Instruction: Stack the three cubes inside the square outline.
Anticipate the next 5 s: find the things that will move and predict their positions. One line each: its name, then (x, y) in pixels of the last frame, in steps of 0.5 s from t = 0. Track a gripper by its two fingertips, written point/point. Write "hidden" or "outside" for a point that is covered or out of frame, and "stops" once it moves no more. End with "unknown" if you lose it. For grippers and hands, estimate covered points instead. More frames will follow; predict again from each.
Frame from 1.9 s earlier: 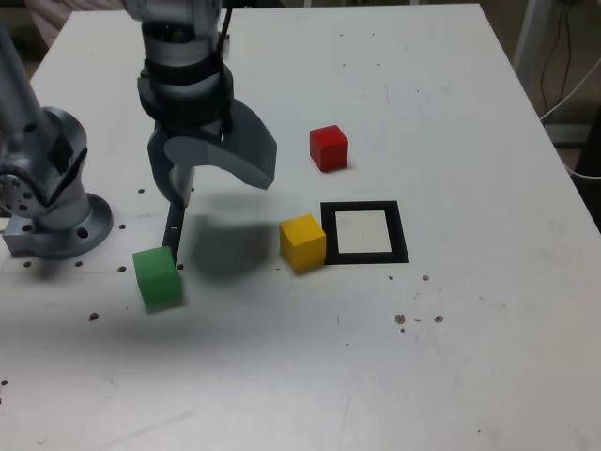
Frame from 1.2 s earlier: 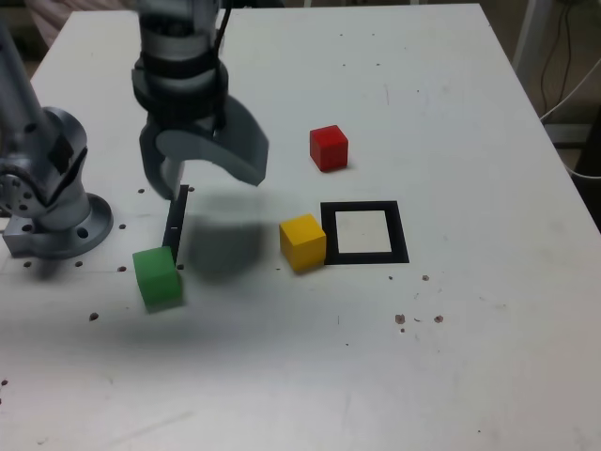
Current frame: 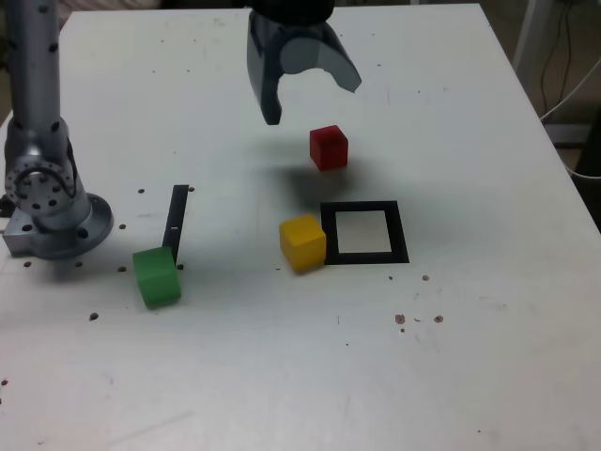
red cube: (329, 148) (329, 148) (329, 148) (328, 148) (327, 143) (332, 151) (346, 176) (360, 201) (365, 215) (364, 221) (363, 226)
gripper: (346, 109)/(273, 112) (344, 126)/(283, 129) (339, 145)/(290, 148) (343, 156)/(304, 159) (338, 160)/(312, 162) (331, 162)/(310, 162) (348, 218)/(324, 216) (372, 220)/(349, 218) (371, 229)/(347, 227) (416, 239)/(340, 231) (430, 225)/(348, 218)

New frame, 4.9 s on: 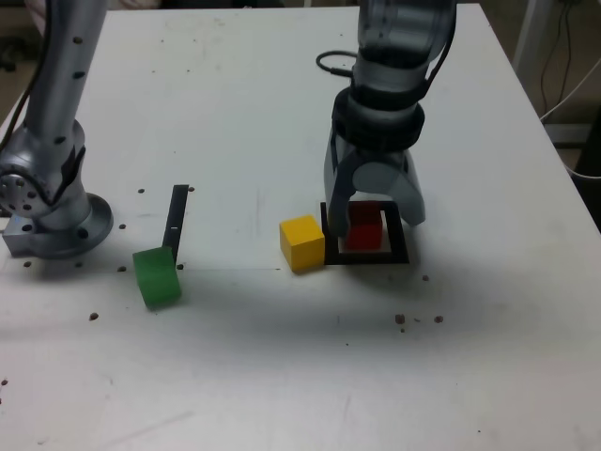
yellow cube: (302, 242) (302, 242) (302, 242) (302, 242) (302, 243) (300, 243) (297, 243) (292, 239) (299, 223) (329, 199) (358, 174)
gripper: (424, 229)/(343, 222) (409, 184)/(321, 178) (330, 191)/(245, 186) (299, 206)/(217, 198) (317, 242)/(242, 236) (326, 256)/(257, 252) (304, 257)/(259, 254) (292, 259)/(271, 257) (272, 232)/(266, 231) (313, 184)/(312, 184) (349, 178)/(349, 178)

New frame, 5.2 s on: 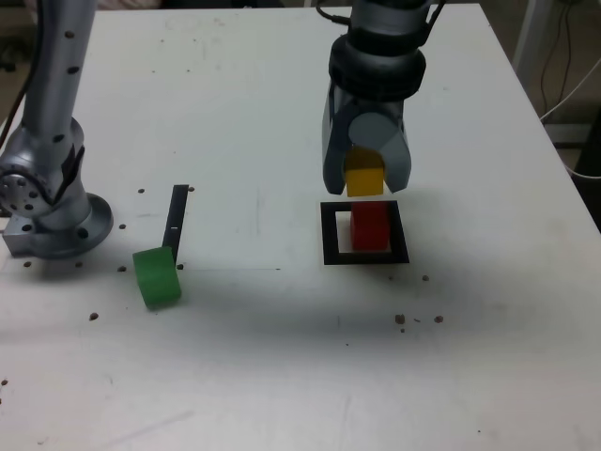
yellow cube: (363, 172) (359, 182) (363, 193) (367, 198) (366, 198) (368, 198) (375, 202) stops
gripper: (347, 182)/(347, 182) (341, 193)/(341, 193) (348, 203)/(348, 203) (350, 210)/(348, 210) (367, 213)/(346, 211) (402, 216)/(347, 210) (434, 218)/(352, 212) (419, 201)/(335, 197) (322, 203)/(237, 190) (203, 238)/(111, 218) (183, 251)/(92, 245)

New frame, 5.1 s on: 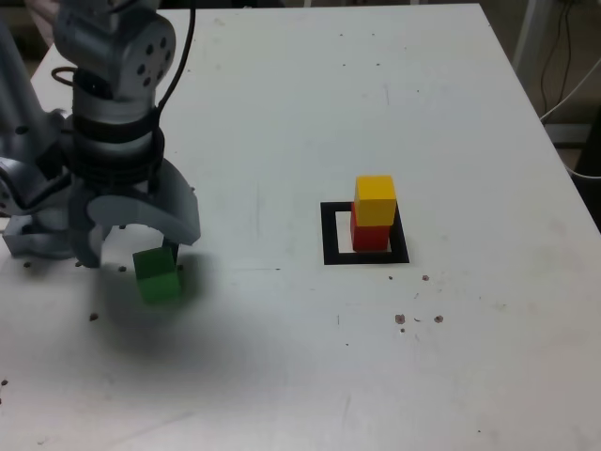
green cube: (157, 276) (157, 276) (157, 276) (157, 276) (155, 268) (196, 198) (249, 164) (302, 162) (356, 161) (369, 166) (372, 168)
gripper: (189, 250)/(98, 247) (192, 287)/(106, 282) (194, 283)/(124, 282) (181, 280)/(133, 278) (155, 279)/(140, 277) (201, 199)/(188, 196) (298, 156)/(284, 154) (339, 175)/(327, 173) (356, 167)/(343, 166) (370, 174)/(356, 173) (378, 180)/(350, 179)

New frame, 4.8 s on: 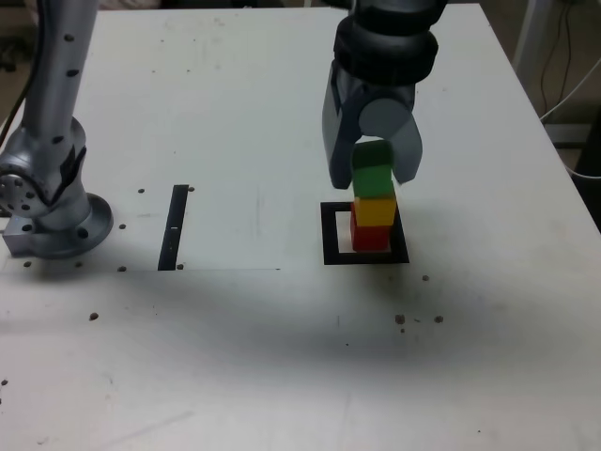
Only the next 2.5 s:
gripper: (373, 179)/(351, 178) (396, 179)/(349, 177) (422, 183)/(354, 181) (427, 174)/(344, 173) (393, 143)/(299, 147) (237, 176)/(142, 161)

